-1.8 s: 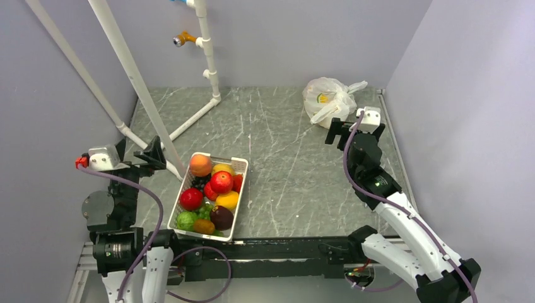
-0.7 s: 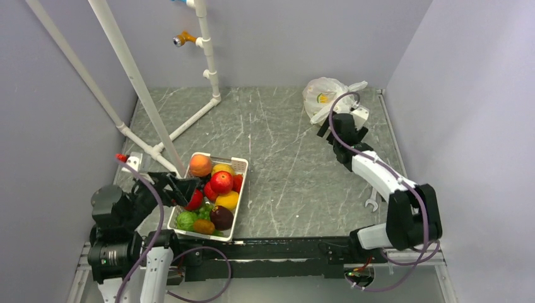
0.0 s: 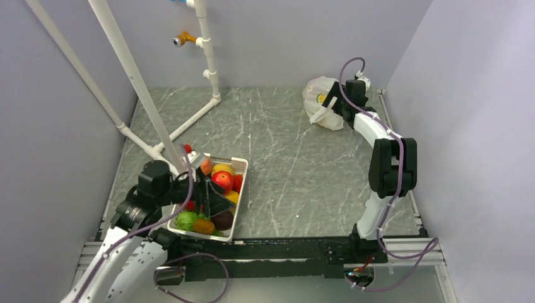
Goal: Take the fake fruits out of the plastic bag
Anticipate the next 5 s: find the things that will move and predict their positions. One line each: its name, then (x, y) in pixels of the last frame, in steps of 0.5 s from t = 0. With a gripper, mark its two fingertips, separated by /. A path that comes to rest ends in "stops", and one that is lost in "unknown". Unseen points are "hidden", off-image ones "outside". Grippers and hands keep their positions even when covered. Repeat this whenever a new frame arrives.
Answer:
white plastic bag: (327, 103) (323, 112) (311, 135) (300, 161) (297, 178) (294, 180) (285, 183) (282, 184) (284, 185) stops
robot's left gripper: (225, 191)/(235, 203) (255, 198)/(268, 211) (272, 206)/(290, 219) (262, 209)/(283, 219) (264, 195)/(287, 205) (259, 199)/(281, 209) (259, 178)/(280, 185) (269, 157)/(283, 165) (275, 169)/(285, 176) (285, 172)/(285, 172) (271, 158)/(271, 158)
robot's right gripper: (326, 103)/(345, 112) (324, 129)/(329, 131) (301, 150)/(304, 150) (293, 194)/(295, 194) (295, 198)/(311, 200) (307, 180)/(329, 185) (295, 188)/(307, 186) (297, 187)/(309, 184) (287, 191)/(300, 186) (295, 184)/(298, 183) (308, 185)/(308, 185)

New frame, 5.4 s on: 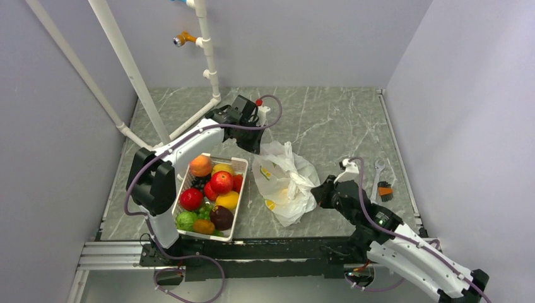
robot's left gripper: (259, 153)/(259, 153) (258, 154)/(258, 154) (254, 148)/(265, 154) (265, 153)/(276, 170) (268, 148)/(278, 163) (277, 151)/(285, 162) (279, 157)/(279, 157) (257, 140)/(257, 140) (252, 139)/(252, 139) stops
robot's right gripper: (312, 189)/(314, 189) (288, 177)/(303, 171) (290, 177)/(295, 174) (289, 178)/(294, 175) (287, 181)/(292, 178) (284, 183)/(292, 179) (288, 181)/(291, 180) (295, 181)/(295, 181) (301, 190)/(301, 190) (288, 172)/(309, 166) (292, 165)/(293, 165)

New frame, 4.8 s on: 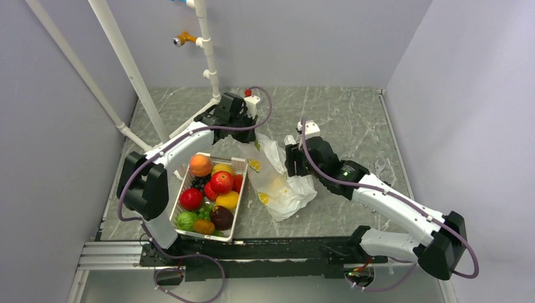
robot's left gripper: (255, 139)/(255, 139) (250, 133)/(250, 133) (246, 137)/(246, 137) (238, 130)/(253, 139) (242, 139)/(264, 148) (261, 156)/(268, 158) (279, 117)/(279, 117) (290, 115)/(292, 117) (268, 118)/(287, 138) (253, 136)/(273, 153) (266, 123)/(269, 124)
robot's right gripper: (286, 163)/(301, 158) (300, 186)/(300, 186) (291, 221)/(291, 221) (298, 221)/(298, 221) (302, 212)/(302, 212) (303, 213)/(303, 212) (300, 217)/(300, 216) (291, 210)/(298, 206) (291, 175)/(313, 167) (276, 177)/(292, 163) (279, 188)/(279, 187)

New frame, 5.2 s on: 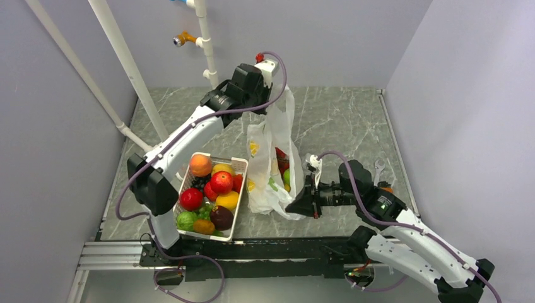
white plastic bag: (273, 164) (272, 163) (272, 165) (271, 166) (272, 162) (276, 154) (277, 151) (279, 152) (276, 160) (275, 168) (279, 183)
robot's left gripper: (268, 105)/(269, 105) (258, 102)/(275, 109) (238, 145)/(257, 154) (260, 165)/(268, 168) (264, 154)/(264, 154) (268, 145)/(268, 145) (273, 139)/(273, 139) (270, 143)/(270, 143) (264, 153)/(264, 153) (256, 167)/(256, 167) (251, 197)/(251, 197)
robot's right gripper: (285, 209)/(285, 209) (285, 222)/(285, 222) (278, 217)/(280, 214) (278, 216)/(281, 211) (280, 227)/(284, 223) (275, 203)/(278, 196) (250, 215)/(254, 210) (257, 231)/(271, 206) (279, 197)/(300, 176) (279, 170)/(304, 163) (303, 178)/(308, 177)

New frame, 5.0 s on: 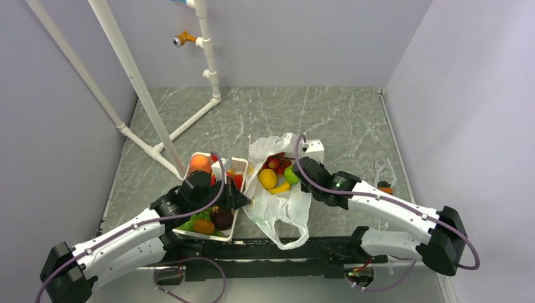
white plastic bag: (279, 184) (280, 182) (279, 182) (276, 178) (273, 175) (273, 181) (273, 183) (275, 185) (271, 178) (271, 174) (275, 178)
bunch of red berries: (277, 163) (278, 164) (274, 162) (273, 161) (270, 158) (266, 160) (263, 162) (263, 163) (262, 163) (263, 162) (268, 164)
round green fruit: (293, 174) (293, 174) (292, 174) (291, 176) hidden (283, 180) hidden hidden hidden (280, 181) (283, 178)
robot's left gripper: (250, 201)/(250, 201) (237, 201)/(246, 204) (245, 162)/(266, 173) (250, 150)/(254, 151) (248, 131)/(265, 138) (234, 175)/(251, 187) (242, 163)/(261, 172) (231, 181)/(249, 194) (225, 191)/(243, 204) (249, 173)/(260, 183) (262, 170)/(274, 179)
robot's right gripper: (304, 178)/(308, 177) (299, 181)/(315, 179) (286, 198)/(308, 196) (294, 217)/(298, 217) (288, 202)/(301, 201) (284, 184)/(307, 179) (276, 180)/(298, 170) (255, 159)/(276, 147) (264, 121)/(275, 120) (269, 144)/(291, 137) (279, 173)/(294, 167)

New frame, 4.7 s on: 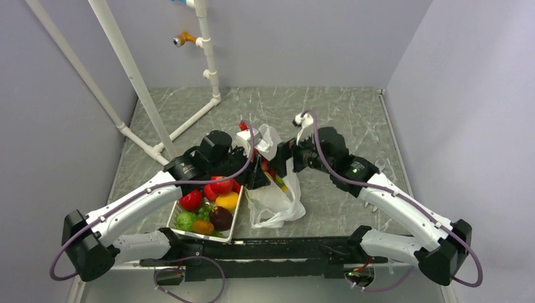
bunch of red berries: (265, 163) (271, 165) (277, 167) (275, 166) (274, 165) (276, 164) (279, 164) (280, 164) (274, 162) (270, 159) (271, 158)
round green fruit: (280, 180) (285, 177) (291, 174) (288, 174) (285, 174) (287, 173) (289, 172) (289, 171) stops
robot's left gripper: (261, 175)/(270, 182) (269, 175)/(279, 181) (256, 200)/(267, 206) (271, 168)/(287, 178) (269, 155)/(281, 161) (278, 158)/(286, 165) (278, 154)/(289, 165) (280, 160)/(292, 172) (274, 164)/(286, 178) (267, 180)/(275, 195) (267, 164)/(276, 175)
robot's right gripper: (268, 163)/(287, 151) (292, 165)/(295, 164) (316, 151)/(316, 151) (294, 169)/(317, 164) (291, 201)/(310, 199) (294, 190)/(311, 188) (296, 187)/(312, 186) (294, 185)/(316, 184) (287, 162)/(309, 158) (263, 138)/(284, 134) (266, 127)/(287, 124)

